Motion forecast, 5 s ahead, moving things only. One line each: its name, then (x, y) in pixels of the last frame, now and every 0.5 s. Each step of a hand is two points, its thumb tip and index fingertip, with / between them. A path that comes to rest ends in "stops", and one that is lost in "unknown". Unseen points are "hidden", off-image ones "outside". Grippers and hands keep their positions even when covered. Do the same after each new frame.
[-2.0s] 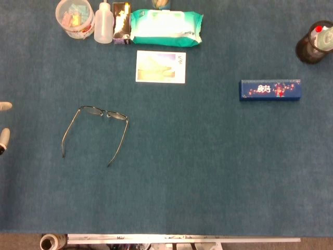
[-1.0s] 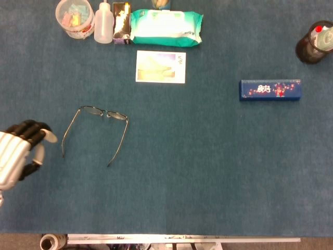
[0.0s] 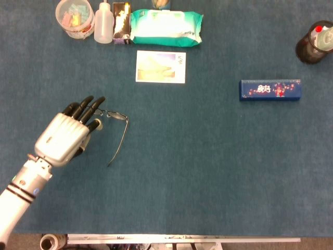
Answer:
wire-frame eyeglasses: (97, 128) (97, 128) (97, 128) (97, 128) (100, 124) (113, 114) (122, 112) stops
five-fingered robot hand: (88, 135)/(99, 128) (87, 124)/(95, 118) (86, 120)/(92, 117) (88, 116)/(92, 114) (95, 114)/(100, 112) (113, 115)/(117, 111) (120, 115)/(124, 110) (109, 107)/(117, 98) (74, 87)/(87, 63) (57, 84)/(59, 47) (62, 87)/(61, 47)

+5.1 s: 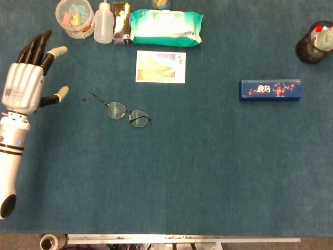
five-fingered robot hand: (66, 88)/(66, 49) (87, 91)/(89, 53) (103, 97)/(107, 60) (118, 106)/(125, 71) (132, 114)/(142, 81) (139, 118)/(150, 85) (140, 120)/(152, 89) (137, 121)/(150, 91) (124, 115)/(134, 84) (102, 111)/(109, 76) (108, 130)/(115, 93)

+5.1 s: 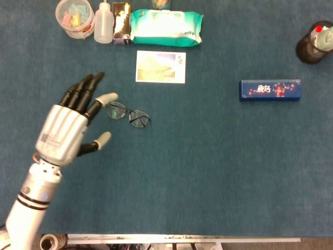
five-fingered robot hand: (109, 134)/(116, 96) (139, 135)/(151, 97) (147, 126)/(159, 89) (144, 116)/(154, 79) (137, 110)/(145, 73) (131, 107)/(139, 71) (127, 106)/(134, 71) (126, 107)/(132, 73) (126, 109)/(132, 75) (126, 110)/(132, 76) (113, 111)/(119, 75)

